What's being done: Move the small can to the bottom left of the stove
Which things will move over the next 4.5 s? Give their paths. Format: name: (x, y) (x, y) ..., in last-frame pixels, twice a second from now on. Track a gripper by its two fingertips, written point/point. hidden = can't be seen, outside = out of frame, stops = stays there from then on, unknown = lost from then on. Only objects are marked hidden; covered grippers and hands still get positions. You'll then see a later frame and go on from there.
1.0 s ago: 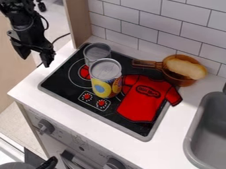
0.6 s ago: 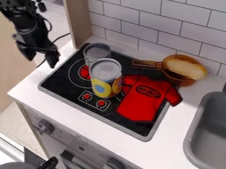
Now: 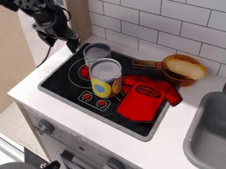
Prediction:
small blue and silver can: (97, 57) (97, 57) (97, 57) (97, 57) (95, 58) (87, 60) (73, 64) (65, 67) stops
black robot gripper: (51, 46)/(74, 53) (68, 40)/(88, 47) (79, 36)/(99, 44) (91, 34)/(110, 43) (95, 41)/(113, 51) (86, 48)/(105, 59) (69, 51)/(90, 60) (55, 54)/(80, 57) (54, 58)/(79, 57) (50, 44)/(76, 46)

